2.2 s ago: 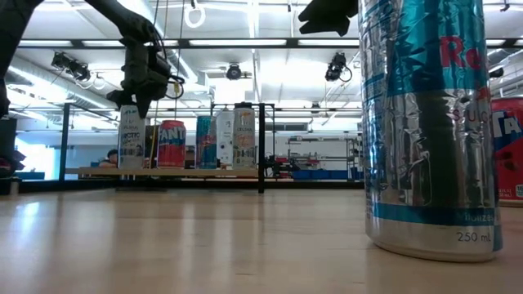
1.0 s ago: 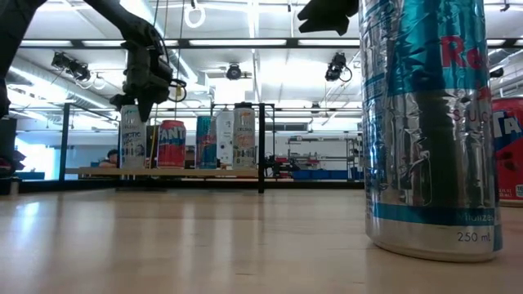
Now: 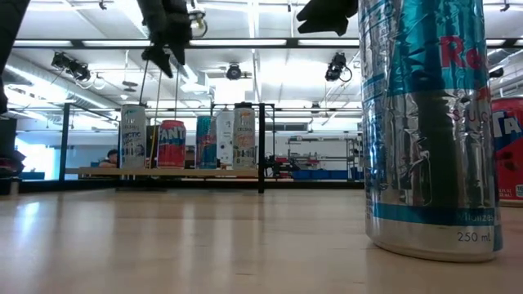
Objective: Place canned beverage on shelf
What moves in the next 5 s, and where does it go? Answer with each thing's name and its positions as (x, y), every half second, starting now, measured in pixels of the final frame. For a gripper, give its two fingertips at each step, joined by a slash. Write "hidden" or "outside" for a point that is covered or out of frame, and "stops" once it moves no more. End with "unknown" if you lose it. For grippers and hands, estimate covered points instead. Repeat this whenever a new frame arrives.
robot's left gripper: (172, 75)/(184, 64) (195, 40)/(199, 23) (206, 53)/(206, 35) (235, 63)/(231, 49) (242, 71)/(238, 61) (246, 63)/(243, 47) (250, 53)/(244, 37) (247, 59)/(241, 42) stops
robot's right gripper: (297, 20)/(298, 33) (300, 25)/(301, 37) (299, 26)/(301, 40) (298, 16)/(299, 32) outside/(286, 6) outside outside outside outside outside outside

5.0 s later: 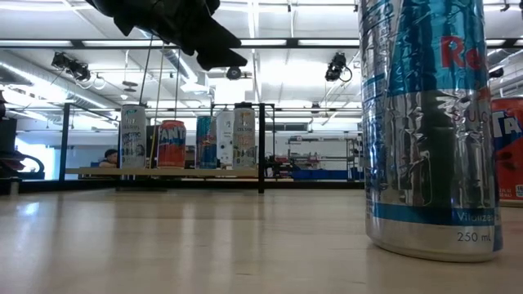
robot's left gripper: (246, 62)/(240, 44) (245, 63)/(240, 43) (249, 50)/(240, 29) (251, 44)/(242, 23) stops

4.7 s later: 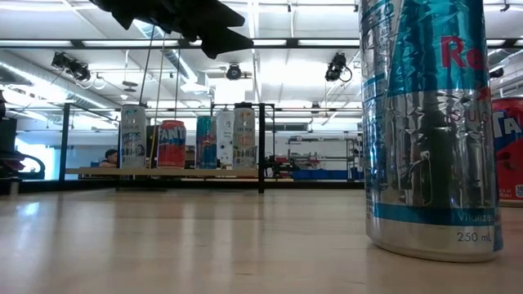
white Celsius can: hidden (513, 128) (343, 105) (310, 120) (309, 136) (306, 141) (303, 140) (305, 138) stops
robot's left gripper: (252, 43)/(243, 22) (252, 43)/(243, 22) (250, 52)/(245, 34) (245, 65)/(244, 47) (246, 62)/(243, 42) (246, 61)/(242, 42) (246, 61)/(242, 42) (246, 61)/(242, 42) (246, 44)/(232, 16) (263, 42)/(251, 13) (281, 35)/(278, 8)
robot's right gripper: outside (461, 93)/(458, 106) (318, 97)/(323, 109) (300, 111)/(306, 122) (307, 131)/(309, 140) (301, 133)/(302, 143) (297, 129)/(298, 142) (301, 120)/(301, 143) (291, 69)/(294, 100) (306, 24)/(310, 46) (321, 11)/(324, 33)

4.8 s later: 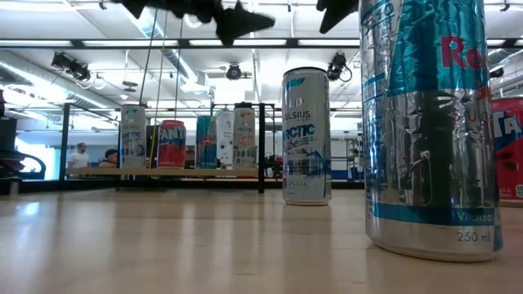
white Celsius can: (306, 136) (306, 136) (306, 136) (306, 136) (306, 136) (304, 136) (274, 121) (211, 84) (179, 91) (156, 108) (133, 126)
robot's left gripper: (273, 21)/outside (303, 48)/(303, 22) (308, 76)/(310, 53) (310, 85)/(311, 61) (308, 102)/(312, 82) (308, 111)/(310, 98) (287, 86)/(286, 69) (213, 62)/(218, 49) (170, 66)/(175, 58) (138, 90)/(146, 86) (129, 113)/(140, 110)
robot's right gripper: (319, 12)/(322, 34) (331, 16)/(332, 36) (333, 17)/(334, 37) (334, 17)/(333, 37) (334, 18)/(334, 37) (336, 19)/(335, 38) (337, 20)/(336, 38) (340, 20)/(339, 38) (345, 17)/(342, 35) stops

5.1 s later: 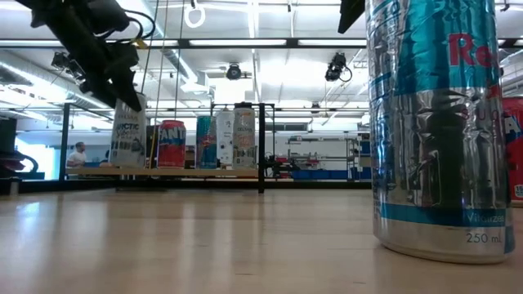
white Celsius can: (128, 129) (125, 127) (122, 129) (119, 131) stops
robot's left gripper: (130, 113)/(140, 109) (125, 113)/(136, 107) (122, 115)/(134, 110) (119, 115)/(132, 112) (119, 115)/(133, 112) (118, 113)/(135, 108) (118, 98)/(137, 91) (103, 97)/(125, 92) (112, 97)/(135, 90) (112, 106)/(135, 103) (111, 107)/(133, 104)
robot's right gripper: (343, 15)/(341, 34) (347, 10)/(343, 31) (350, 3)/(345, 27) stops

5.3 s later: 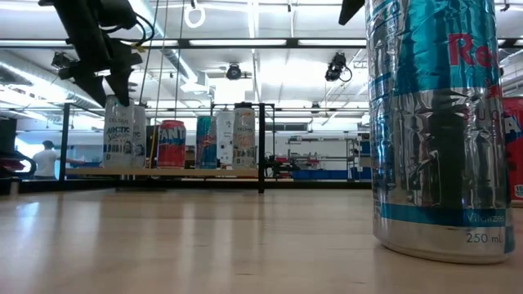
robot's left gripper: (109, 108)/(127, 106) (112, 108)/(124, 106) (108, 93)/(119, 90) (110, 95)/(119, 91) (114, 99)/(124, 96) (111, 105)/(119, 103) (111, 106)/(119, 104) (110, 106)/(118, 104) (109, 107)/(118, 104) (112, 105)/(123, 102) (118, 72)/(131, 67)

